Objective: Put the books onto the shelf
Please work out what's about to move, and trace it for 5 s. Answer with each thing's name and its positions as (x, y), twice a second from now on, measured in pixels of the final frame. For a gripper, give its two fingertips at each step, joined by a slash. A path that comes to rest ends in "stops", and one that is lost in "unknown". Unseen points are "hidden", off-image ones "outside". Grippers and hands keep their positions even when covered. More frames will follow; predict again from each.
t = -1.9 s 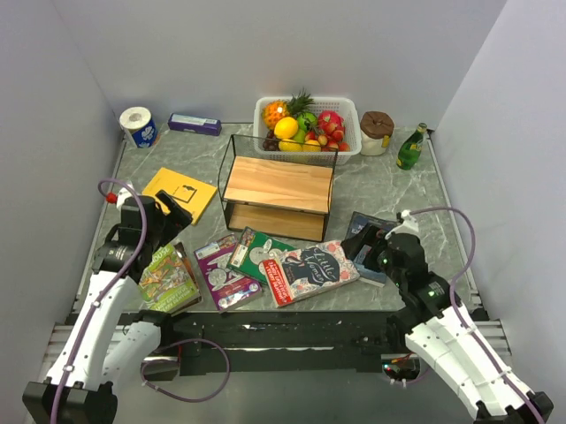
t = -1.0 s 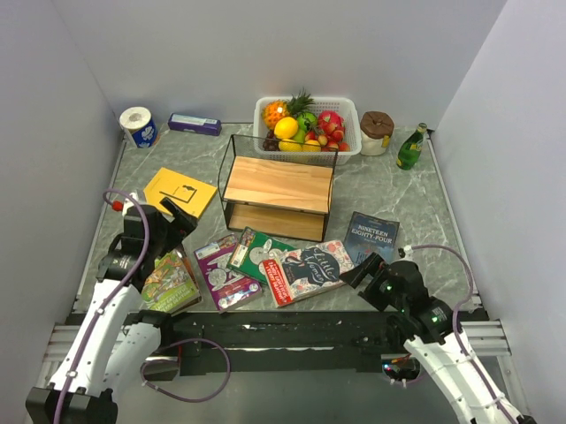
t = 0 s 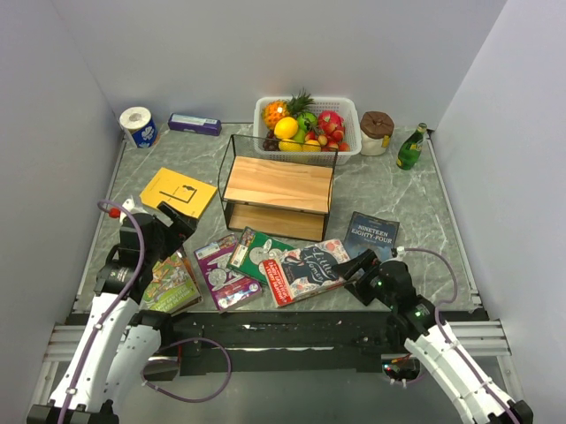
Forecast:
Little Women floral book: (313, 268) (316, 263) (319, 260) (319, 266) (308, 286) (289, 293) (275, 284) (272, 269) (260, 195) (264, 176) (267, 170)
robot's left gripper: (176, 240)/(196, 220) (176, 240)/(196, 220) (177, 242)/(197, 222) (171, 220)/(193, 203) (215, 223)/(228, 222) (233, 237)/(234, 253) (243, 242)/(243, 260) (247, 248)/(247, 252) (231, 192)/(234, 191) (238, 170)/(240, 166) (235, 172)/(244, 156)
robot's right gripper: (333, 269)/(346, 286) (338, 258)/(346, 270) (335, 264)/(339, 268) (344, 257)/(348, 257) (331, 262)/(334, 260) (313, 261)/(313, 259) (292, 250)/(292, 248) (283, 243)/(283, 240) (318, 204)/(338, 195) (321, 211)/(343, 207) (320, 212)/(341, 207)

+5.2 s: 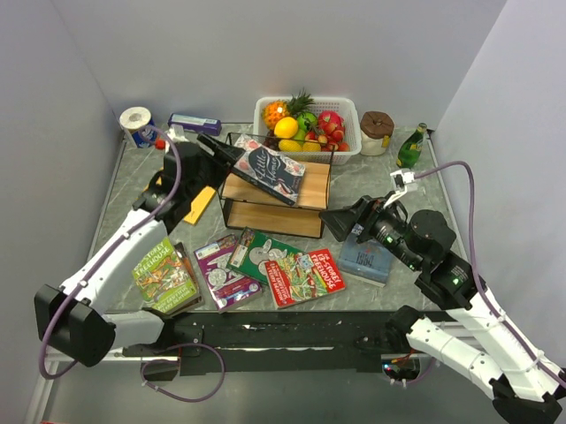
Little Women floral book: (268, 170) (264, 173) (263, 175) stops
red Treehouse book: (304, 277) (304, 277) (304, 277) (304, 277) (304, 277) (304, 277) (304, 277) (304, 277) (304, 277) (301, 267) (292, 237)
robot's left gripper: (231, 167)/(243, 150) (220, 175)/(237, 159) (192, 162)/(211, 145) (192, 183)/(207, 167) (203, 181)/(217, 166) (205, 182)/(218, 167) (185, 185)/(200, 170) (229, 257)/(246, 248) (261, 298)/(283, 288) (274, 293)/(289, 284) (282, 279)/(285, 278)
robot's right gripper: (319, 211)/(341, 207) (314, 209)/(339, 205) (307, 208)/(317, 205) (277, 212)/(277, 212) (262, 215)/(262, 215) (261, 211)/(261, 211) (286, 239)/(293, 236) (299, 286)/(318, 285) (303, 281)/(320, 285) (310, 276)/(326, 278) (314, 271)/(331, 272)

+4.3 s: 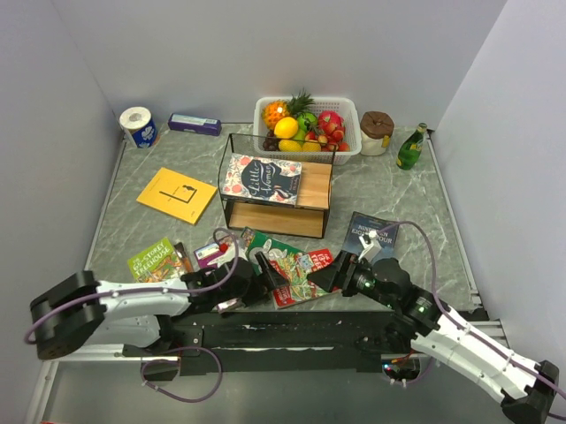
red Treehouse book: (304, 277) (295, 247) (285, 217) (276, 187) (284, 188) (290, 191) (285, 215) (280, 240) (286, 250) (291, 260) (295, 265)
robot's left gripper: (267, 293)/(287, 281) (284, 284)/(287, 283) (262, 238)/(264, 237) (258, 212)/(259, 211) (263, 210)/(264, 209) (269, 217)/(270, 216) (197, 207)/(203, 199) (232, 234)/(243, 252) (261, 245)/(274, 270) (270, 249)/(275, 265) (271, 248)/(273, 252)
robot's right gripper: (308, 276)/(324, 279) (313, 276)/(330, 278) (327, 248)/(340, 239) (299, 229)/(308, 222) (287, 213)/(293, 208) (286, 200)/(286, 200) (305, 207)/(306, 205) (290, 260)/(291, 257) (300, 279)/(300, 276) (307, 291)/(306, 287) (296, 264)/(307, 237)

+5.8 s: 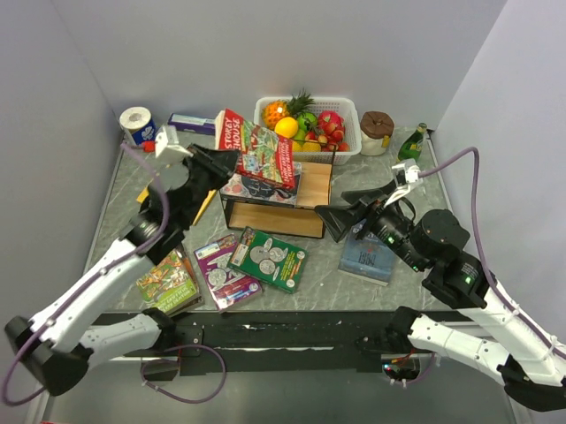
red Treehouse book: (255, 150) (265, 159) (275, 169) (274, 169) (271, 172) stops
robot's left gripper: (236, 152)/(238, 150) (254, 153)/(257, 151) (254, 166)/(256, 163) (246, 166)/(251, 160) (233, 165)/(249, 151) (212, 157)/(233, 142) (195, 183)/(209, 170) (205, 178)/(218, 166) stops
robot's right gripper: (315, 205)/(340, 192) (311, 197)/(337, 186) (300, 197)/(327, 186) (289, 195)/(317, 185) (284, 193)/(311, 184) (282, 192)/(310, 183) (293, 196)/(306, 193) (291, 197)/(306, 195) (286, 205)/(302, 204) (285, 198)/(299, 196) (286, 194)/(299, 190)

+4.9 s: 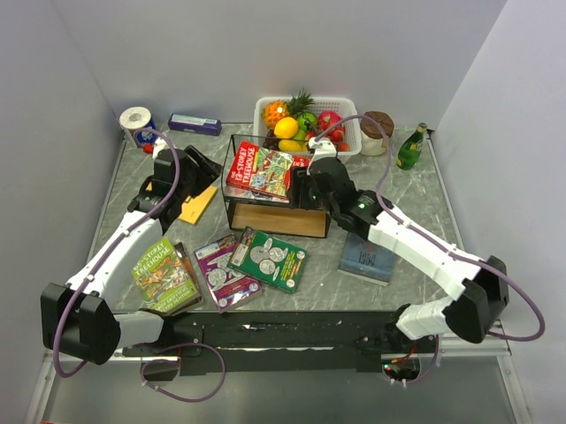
Little Women floral book: (264, 179) (264, 179) (267, 179) (270, 177) (272, 174) (274, 166) stops
red Treehouse book: (268, 171) (268, 171) (270, 171) (273, 169) (277, 166) (279, 161) (279, 161) (279, 161) stops
robot's left gripper: (208, 179)/(221, 167) (208, 180)/(222, 168) (213, 181)/(226, 170) (214, 182)/(227, 171) (214, 184)/(228, 173) (215, 186)/(229, 175) (209, 184)/(222, 173) (215, 185)/(228, 174) (213, 187)/(226, 175) (218, 186)/(230, 175) (222, 186)/(233, 175)
robot's right gripper: (287, 194)/(307, 190) (263, 204)/(263, 204) (262, 210)/(262, 210) (266, 202)/(266, 202) (269, 196)/(269, 196) (275, 184)/(275, 184) (293, 176)/(293, 176) (323, 168)/(323, 168) (321, 178)/(321, 178) (320, 180)/(320, 180) (317, 180)/(317, 180)

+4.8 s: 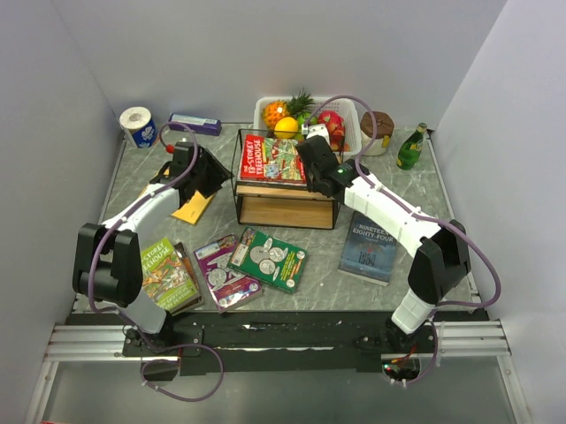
dark green coin book: (268, 260) (268, 260) (268, 260) (268, 260) (268, 260) (268, 260) (269, 257) (261, 232) (259, 201) (283, 167) (283, 160)
robot's left gripper: (221, 186)/(233, 175) (223, 185)/(234, 174) (218, 187)/(230, 176) (193, 201)/(205, 189) (214, 265)/(225, 249) (227, 276)/(239, 258) (236, 264)/(240, 259) (235, 255)/(236, 252) (214, 204)/(215, 202) (254, 162)/(257, 160) (239, 131)/(241, 129)
robot's right gripper: (318, 180)/(318, 180) (314, 180)/(314, 180) (319, 178)/(323, 177) (293, 214)/(313, 206) (274, 279)/(295, 266) (274, 276)/(295, 264) (271, 278)/(291, 265) (271, 276)/(292, 261) (329, 218)/(350, 207) (305, 219)/(330, 207) (309, 209)/(334, 198)

